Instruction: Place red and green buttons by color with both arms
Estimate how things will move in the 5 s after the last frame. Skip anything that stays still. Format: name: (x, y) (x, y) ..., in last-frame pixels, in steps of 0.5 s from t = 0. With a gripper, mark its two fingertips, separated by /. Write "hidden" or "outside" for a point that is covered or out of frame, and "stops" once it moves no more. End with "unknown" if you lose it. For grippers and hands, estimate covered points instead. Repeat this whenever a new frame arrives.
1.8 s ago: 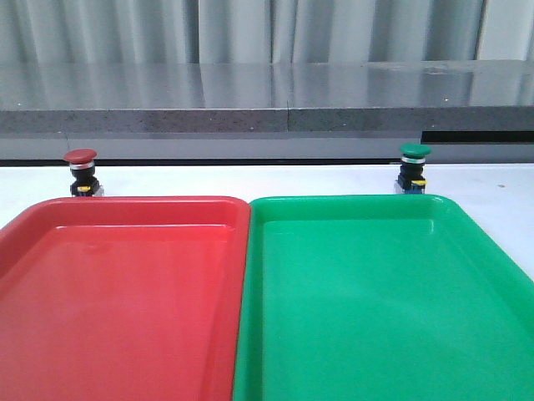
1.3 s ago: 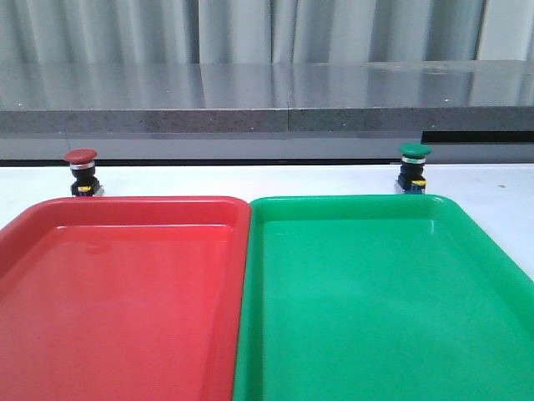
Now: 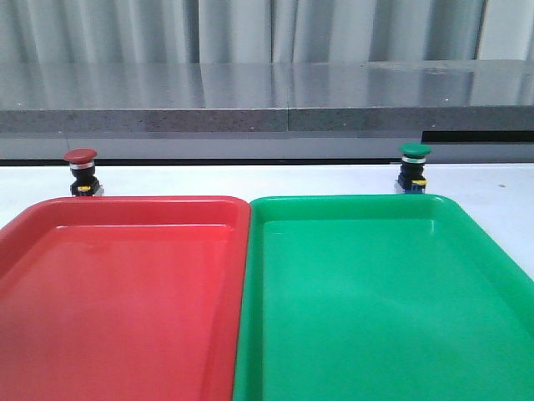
red push button: (83, 175) (83, 175) (83, 175) (83, 175) (83, 175) (83, 175) (86, 171) (98, 151) (115, 147) (123, 192) (124, 224)
robot's left gripper: outside outside (31, 91)/(91, 88) (61, 135)/(115, 134) (69, 156)/(121, 155) (79, 166)/(113, 165) (83, 167)/(107, 167) (66, 101)/(91, 98) (112, 129)/(138, 125) (123, 189)/(151, 184) (120, 207)/(149, 201)

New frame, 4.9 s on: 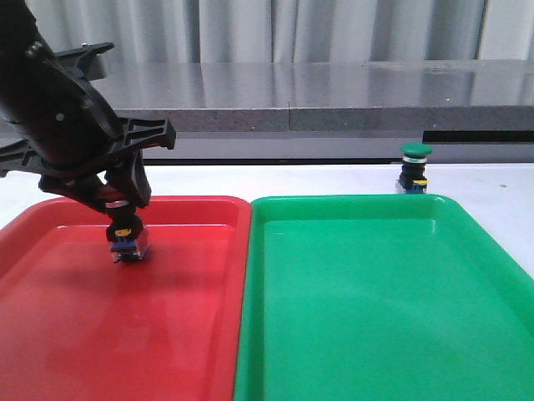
robot's left gripper: (121, 206)/(149, 200) (114, 207)/(155, 200) (111, 205)/(158, 197) (28, 86)/(78, 74) outside stops

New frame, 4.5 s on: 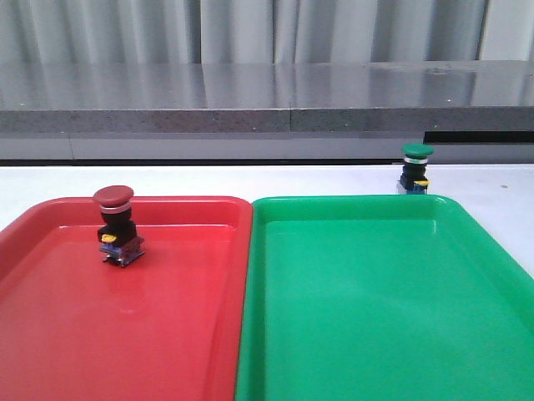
green push button: (413, 171) (413, 171) (413, 171) (413, 171) (413, 171) (413, 171) (413, 171) (413, 171) (415, 159) (416, 142) (409, 143)
robot's right gripper: outside outside outside outside outside (435, 96)/(484, 96) (407, 114)/(453, 115) (392, 158)/(435, 159) (399, 159)/(427, 160) (413, 102)/(443, 103) (384, 124)/(417, 127)

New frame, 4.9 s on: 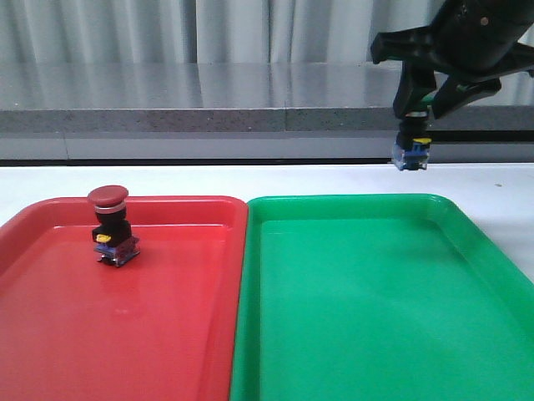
green push button: (413, 134) (392, 179) (375, 217) (376, 222) stops
robot's right gripper: (395, 111)/(428, 114) (347, 156)/(381, 159) (360, 199)/(395, 202) (360, 199)/(394, 202) (355, 199)/(400, 203) (346, 189)/(406, 195) (387, 6)/(451, 18) outside outside stops

